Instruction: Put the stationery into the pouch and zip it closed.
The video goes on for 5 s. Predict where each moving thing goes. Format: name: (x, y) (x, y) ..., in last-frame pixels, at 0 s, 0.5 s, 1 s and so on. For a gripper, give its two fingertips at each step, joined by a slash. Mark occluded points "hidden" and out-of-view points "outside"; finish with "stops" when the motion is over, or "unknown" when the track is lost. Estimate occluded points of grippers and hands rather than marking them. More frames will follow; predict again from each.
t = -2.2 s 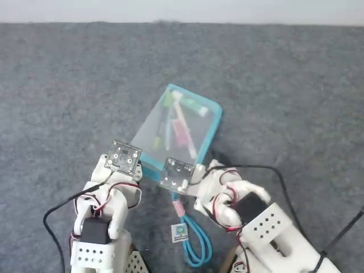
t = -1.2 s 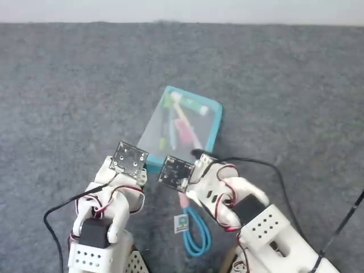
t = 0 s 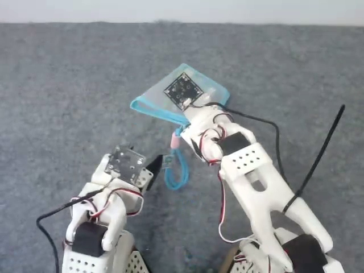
blue-trimmed mesh zipper pouch: (183, 98) (178, 117) (175, 125) (175, 125) (176, 123) (181, 117) (183, 113) (186, 106) (197, 102) (220, 98) (218, 96)
left gripper: (131, 144)/(162, 155) (143, 150)/(170, 164) (146, 152)/(172, 167) (145, 150)/(165, 162) (136, 147)/(143, 150) (103, 136)/(109, 137) (93, 136)/(99, 136) (96, 136)/(101, 136) (107, 137)/(129, 139) (110, 138)/(143, 144) (110, 138)/(143, 143)
right gripper: (189, 110)/(192, 106) (182, 132)/(185, 128) (178, 141)/(182, 138) (178, 141)/(181, 138) (180, 139)/(184, 136) (192, 132)/(195, 129) (201, 124)/(204, 122) (209, 113)/(213, 110) (217, 111)/(221, 108) (222, 110)/(226, 108) (223, 111)/(227, 108)

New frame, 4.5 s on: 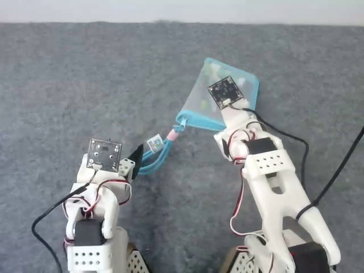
blue-trimmed mesh zipper pouch: (220, 98) (218, 96) (217, 103) (217, 116) (217, 129) (217, 135) stops
left gripper: (110, 138)/(143, 144) (110, 138)/(143, 143) (111, 138)/(143, 143) (111, 137)/(143, 142) (111, 137)/(144, 142) (110, 137)/(142, 142) (106, 137)/(139, 142) (102, 137)/(139, 141) (84, 135)/(133, 135) (86, 139)/(135, 137) (108, 148)/(136, 152)
right gripper: (222, 110)/(226, 108) (223, 111)/(227, 108) (222, 113)/(226, 111) (218, 117)/(223, 114) (215, 121)/(220, 117) (215, 127)/(219, 123) (216, 134)/(221, 131) (219, 146)/(225, 142) (225, 162)/(232, 157) (230, 170)/(243, 160) (257, 166)/(262, 164)

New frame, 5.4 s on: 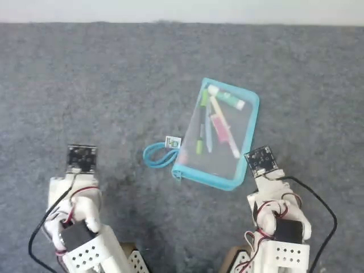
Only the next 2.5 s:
left gripper: (84, 158)/(89, 159) (69, 164)/(74, 164) (69, 164)/(74, 164) (69, 164)/(74, 164) (71, 165)/(76, 165) (108, 162)/(112, 164)

